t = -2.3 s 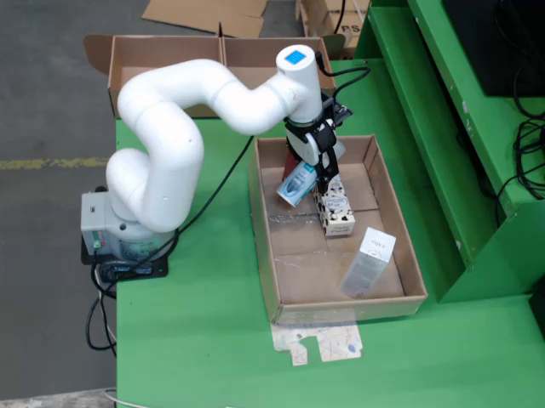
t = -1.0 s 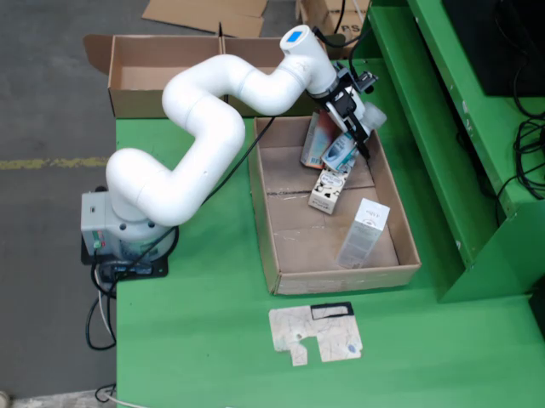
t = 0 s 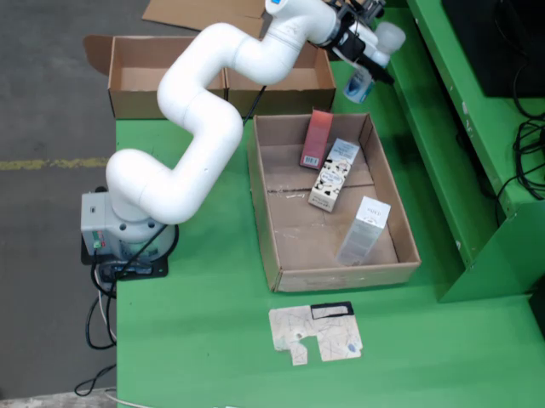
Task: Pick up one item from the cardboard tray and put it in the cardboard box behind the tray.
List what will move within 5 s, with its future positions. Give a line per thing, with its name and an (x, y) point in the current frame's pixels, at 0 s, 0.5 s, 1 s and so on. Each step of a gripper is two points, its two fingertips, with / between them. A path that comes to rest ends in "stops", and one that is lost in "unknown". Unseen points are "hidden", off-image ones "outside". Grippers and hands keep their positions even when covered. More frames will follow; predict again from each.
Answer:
white and blue bottle: (373, 64) (374, 46) (370, 37) (364, 39) (359, 38) (353, 37) (337, 33) (324, 32) (312, 31) (300, 31) (293, 42)
black two-finger gripper: (393, 82)/(381, 68) (396, 62)/(383, 48) (392, 52)/(380, 38) (387, 54)/(375, 40) (381, 52)/(369, 38) (375, 50)/(363, 37) (357, 46)/(346, 32) (344, 45)/(334, 31) (331, 43)/(322, 30) (320, 42)/(310, 29) (313, 52)/(304, 39)

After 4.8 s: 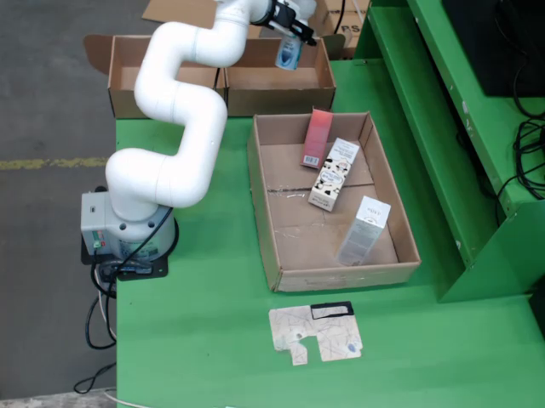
white and blue bottle: (295, 34) (291, 54) (290, 64) (288, 66) (287, 69) (286, 71) (286, 71) (290, 80) (293, 86) stops
black two-finger gripper: (315, 44)/(306, 31) (310, 64)/(301, 51) (308, 74)/(300, 61) (307, 77)/(299, 65) (306, 81)/(298, 68) (305, 83)/(297, 71) (305, 83)/(297, 71) (313, 86)/(308, 72) (318, 88)/(315, 72) stops

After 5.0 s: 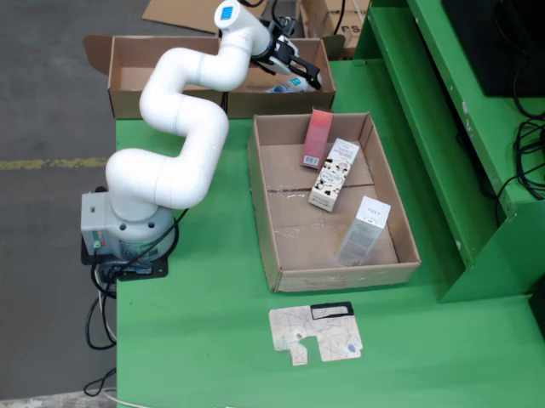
black two-finger gripper: (318, 88)/(316, 72) (318, 85)/(316, 70) (318, 83)/(317, 68) (318, 81)/(317, 65) (324, 73)/(321, 58) (329, 69)/(326, 55) (329, 68)/(326, 54) (330, 68)/(328, 54) (333, 64)/(331, 50) (335, 59)/(331, 46) (335, 58)/(332, 45)

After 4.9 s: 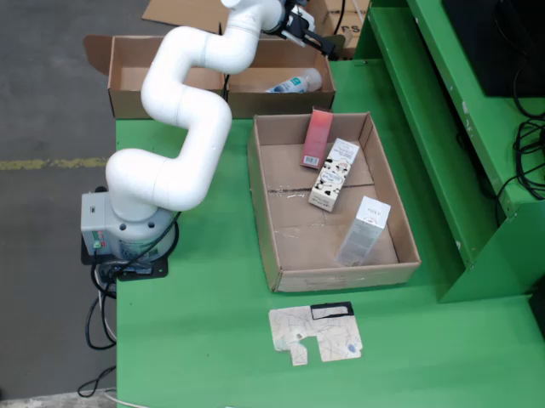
black two-finger gripper: (335, 59)/(331, 46) (336, 56)/(333, 42) (333, 47)/(330, 35) (324, 39)/(323, 29) (320, 37)/(319, 28) (310, 39)/(316, 33) (301, 43)/(312, 37) (299, 44)/(311, 37) (298, 44)/(310, 37) stops

